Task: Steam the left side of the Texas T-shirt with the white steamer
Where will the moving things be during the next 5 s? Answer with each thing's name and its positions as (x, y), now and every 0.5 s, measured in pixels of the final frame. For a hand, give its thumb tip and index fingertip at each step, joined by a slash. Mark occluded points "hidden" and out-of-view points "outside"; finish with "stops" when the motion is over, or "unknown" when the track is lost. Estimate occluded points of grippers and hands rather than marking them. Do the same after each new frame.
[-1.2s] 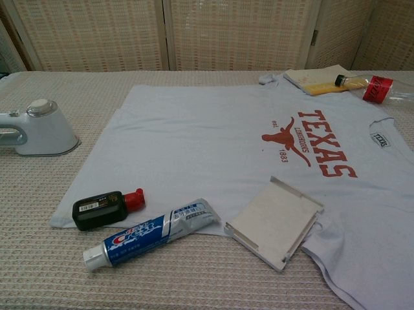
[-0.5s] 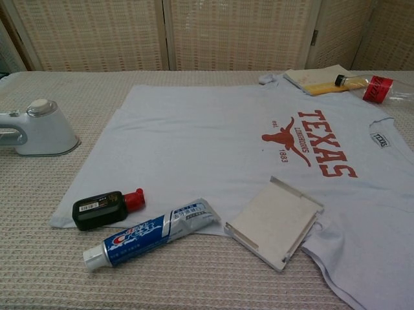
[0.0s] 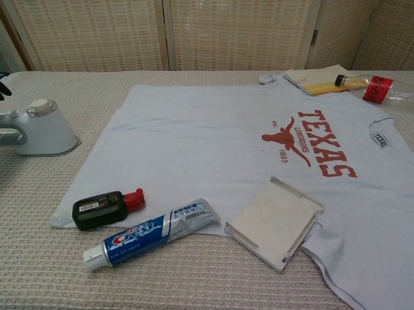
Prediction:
white handheld steamer: (37, 129) (37, 129) (37, 129) (40, 127) (47, 115) (88, 110) (137, 127) (143, 135) (117, 111) (110, 96) (159, 128)
left robot hand: (0, 138)/(12, 94) (6, 137)/(16, 105) (12, 135)/(14, 114) (22, 132)/(18, 114) (31, 120)/(26, 100) (72, 115)/(70, 91) (122, 127)/(125, 103) (130, 134)/(132, 113) (103, 114)/(102, 97) (96, 101)/(91, 82) (145, 129)/(146, 108)
right robot hand: outside outside outside outside (413, 178)/(358, 150) (395, 186)/(341, 166) (377, 196)/(324, 182) (378, 198)/(325, 183) (378, 197)/(325, 183) (379, 197)/(325, 183) (382, 197)/(328, 183)

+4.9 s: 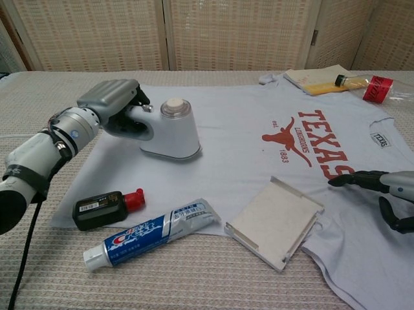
white handheld steamer: (161, 128) (151, 130) (107, 121) (138, 120) (150, 133) (128, 148) (121, 136) (128, 125) (119, 136) (82, 131) (43, 115)
left robot hand: (147, 129)/(148, 108) (135, 130)/(138, 110) (93, 122)/(92, 104) (124, 120)/(124, 100) (136, 134)/(138, 113) (112, 147)/(118, 123) (105, 136)/(110, 113) (115, 125)/(116, 104) (105, 136)/(107, 114) (67, 132)/(69, 108) (28, 119)/(25, 95)
right robot hand: (382, 197)/(328, 183) (381, 198)/(328, 183) (378, 197)/(325, 183) (379, 197)/(326, 183) (381, 198)/(328, 183) (382, 199)/(328, 184) (384, 199)/(329, 184) (385, 198)/(331, 183) (386, 199)/(332, 184) (388, 199)/(333, 184) (399, 186)/(347, 168)

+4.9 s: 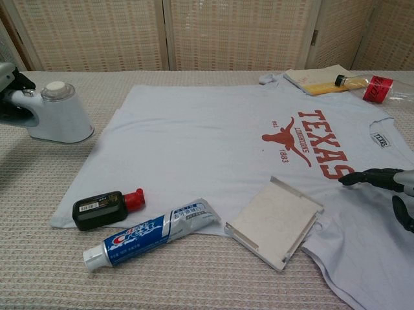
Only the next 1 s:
white handheld steamer: (49, 112) (21, 126) (28, 127)
left robot hand: (33, 116)/(32, 91) (8, 131)/(0, 108) (12, 130)/(0, 108)
right robot hand: (395, 196)/(338, 180) (413, 145)/(383, 117) outside

